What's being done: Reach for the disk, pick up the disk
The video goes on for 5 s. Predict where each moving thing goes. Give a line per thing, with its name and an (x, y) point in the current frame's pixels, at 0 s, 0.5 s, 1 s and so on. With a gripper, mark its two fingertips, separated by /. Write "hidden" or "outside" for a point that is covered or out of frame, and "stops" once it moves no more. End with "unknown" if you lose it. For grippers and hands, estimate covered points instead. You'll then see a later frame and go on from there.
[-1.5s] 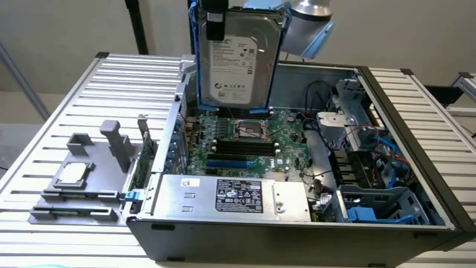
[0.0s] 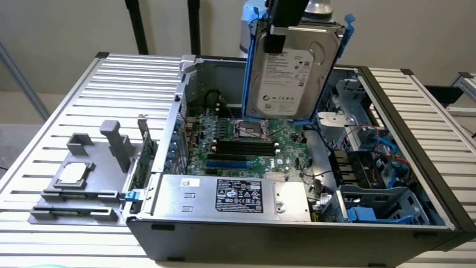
hard disk in blue caddy: (293, 70) (310, 74) (326, 78) (337, 87) (347, 98) (358, 109) (371, 119) (384, 127) (397, 135) (409, 137) (422, 140)
gripper: (271, 40)/(274, 50) (290, 45)/(293, 55) (305, 50)/(310, 61) (316, 58)/(321, 69) (325, 67)/(330, 79) (334, 77)/(341, 90) (346, 87)/(354, 102) (362, 96)/(372, 112) (385, 100)/(395, 117) (408, 102)/(420, 119) (430, 104)/(443, 121)

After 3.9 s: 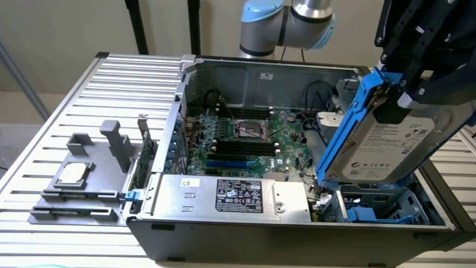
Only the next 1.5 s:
hard disk in blue caddy: (394, 134) (407, 137) (419, 139) (432, 142)
gripper: (380, 99)/(390, 116) (403, 102)/(415, 119) (426, 104)/(439, 121) (440, 105)/(454, 122)

